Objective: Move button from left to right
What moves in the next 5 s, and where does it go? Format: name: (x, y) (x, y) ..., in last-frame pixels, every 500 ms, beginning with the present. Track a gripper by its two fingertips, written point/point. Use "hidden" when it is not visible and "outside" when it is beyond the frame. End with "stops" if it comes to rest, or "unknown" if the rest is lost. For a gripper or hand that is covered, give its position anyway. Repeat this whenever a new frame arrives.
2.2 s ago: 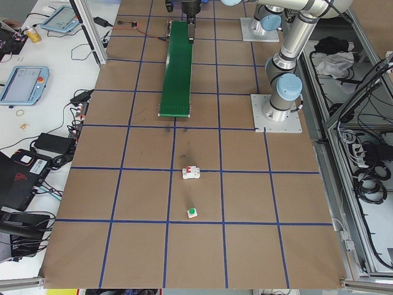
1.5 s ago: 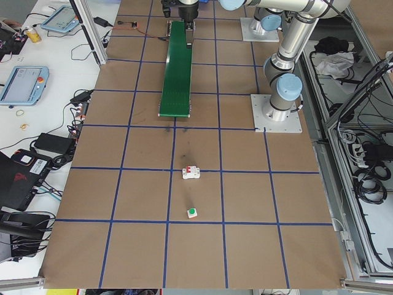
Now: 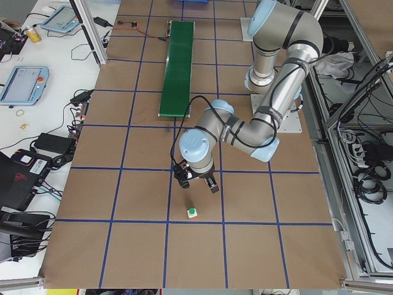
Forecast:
white push button with green cap: (192, 213) (192, 213) (192, 213) (192, 213) (192, 213) (192, 213) hidden hidden hidden (177, 118) (177, 112)
robot's left gripper: (214, 186)/(203, 167) (198, 222)/(191, 201) (187, 219)/(181, 199) (187, 221)/(181, 200) (188, 220)/(183, 200) (192, 219)/(188, 207) (191, 214)/(191, 213) (194, 209)/(194, 209) (194, 187)/(194, 187) (178, 133)/(178, 133) (183, 93)/(183, 93)

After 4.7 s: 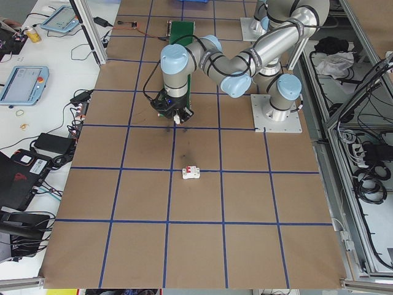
white push button with green cap: (177, 118) (177, 110) (178, 101) (179, 94) (176, 97) (176, 98) (176, 98) (176, 99) hidden hidden hidden
robot's left gripper: (180, 116)/(180, 116) (181, 87)/(181, 87) (181, 89)/(181, 89) (179, 96)/(179, 96) (176, 99)/(176, 99) (178, 100)/(175, 99) (179, 101)/(174, 100) (184, 102)/(168, 99) (184, 102)/(169, 100) (184, 102)/(170, 95) (183, 78)/(171, 69)
robot's right gripper: outside outside outside outside outside outside outside outside outside (197, 0)/outside (191, 16)/(191, 7)

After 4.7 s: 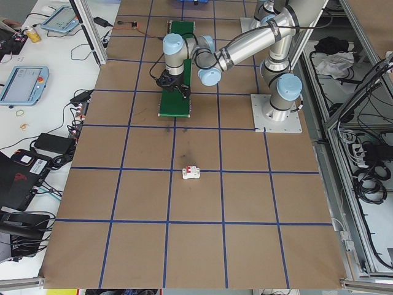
white push button with green cap: hidden hidden (181, 58) (181, 52) (182, 45) (183, 39) (183, 33) hidden hidden hidden hidden
robot's left gripper: (184, 99)/(170, 91) (183, 62)/(173, 52) (184, 31)/(178, 19) (184, 26)/(181, 14) (184, 25)/(181, 12) (184, 24)/(181, 11) stops
robot's right gripper: (195, 5)/outside (189, 19)/(189, 10) (187, 18)/(188, 10) (184, 19)/(185, 13) (184, 22)/(186, 16) (183, 26)/(187, 20) (183, 31)/(184, 29) (186, 29)/(186, 29) (183, 16)/(183, 16) outside outside

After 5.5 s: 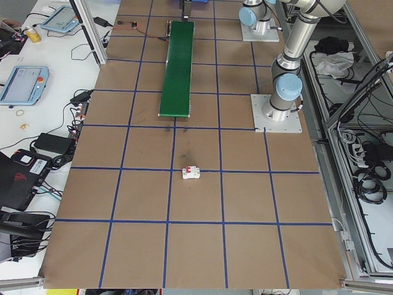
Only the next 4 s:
robot's left gripper: (185, 22)/(182, 9) (185, 22)/(182, 9) (185, 22)/(182, 9) (184, 22)/(181, 9) (184, 22)/(181, 9) (176, 25)/(173, 11) (177, 22)/(174, 8) (175, 20)/(172, 7) (180, 24)/(177, 10)

